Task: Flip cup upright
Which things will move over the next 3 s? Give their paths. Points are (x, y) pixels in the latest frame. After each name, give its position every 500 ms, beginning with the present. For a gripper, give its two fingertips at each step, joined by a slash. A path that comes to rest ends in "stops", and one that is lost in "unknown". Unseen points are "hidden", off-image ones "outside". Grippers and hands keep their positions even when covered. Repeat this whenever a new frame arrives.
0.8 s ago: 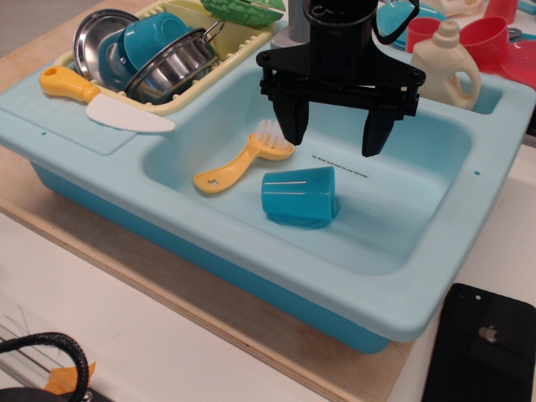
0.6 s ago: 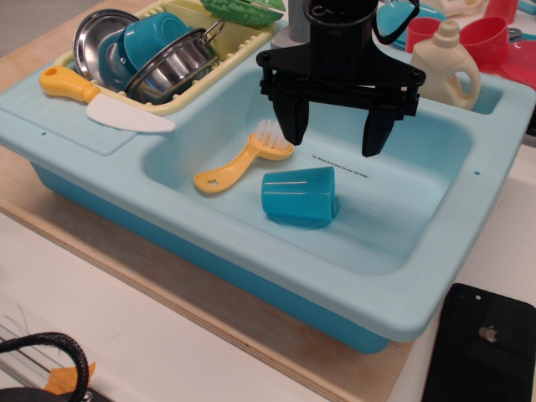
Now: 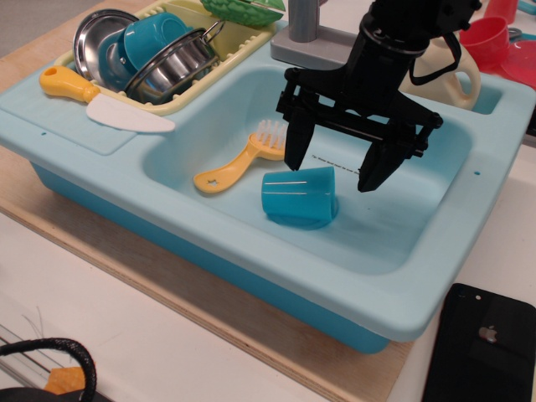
teal plastic cup: (300, 193) (299, 193) (297, 191) (294, 189) (314, 183) (339, 177) (353, 173)
black robot gripper: (292, 169)/(364, 191) (291, 173)/(359, 194) (286, 177)/(342, 193) (280, 181)/(326, 191) (292, 178)/(329, 182) (308, 174)/(336, 171) (318, 171)/(341, 164)

